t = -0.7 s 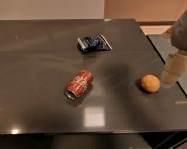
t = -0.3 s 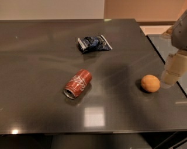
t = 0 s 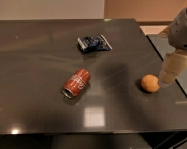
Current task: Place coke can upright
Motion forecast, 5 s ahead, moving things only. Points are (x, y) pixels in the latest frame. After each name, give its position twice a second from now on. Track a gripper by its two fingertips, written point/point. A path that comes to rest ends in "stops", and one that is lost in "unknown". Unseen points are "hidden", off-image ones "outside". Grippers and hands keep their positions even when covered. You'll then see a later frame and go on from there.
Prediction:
robot gripper: (158, 36)/(163, 86) (134, 34)/(143, 80) (113, 35)/(128, 78) (94, 37)/(115, 79) (79, 44)/(107, 84) (67, 53)/(100, 89) (58, 61)/(95, 92) (55, 67)/(92, 95) (53, 73)/(90, 100) (54, 81)/(86, 103) (60, 91)/(76, 103)

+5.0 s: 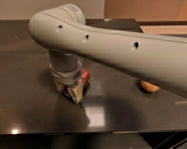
red coke can: (76, 83) (78, 81) (81, 79) (83, 78) (86, 77) (85, 76) (81, 75) (77, 75) (74, 76) stops
robot gripper: (60, 91)/(76, 103) (62, 89)/(77, 100) (64, 88)/(77, 98) (65, 83)/(77, 95) (66, 79)/(77, 91) (65, 72)/(73, 86) (63, 68)/(69, 82) (61, 64)/(65, 78) (60, 64)/(63, 77) (60, 63)/(62, 76) (64, 61)/(64, 74)

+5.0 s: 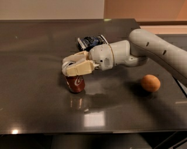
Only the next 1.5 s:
robot gripper: (64, 61)/(64, 74) (65, 62)/(65, 74) (68, 58)/(68, 78) (70, 54)/(72, 83)

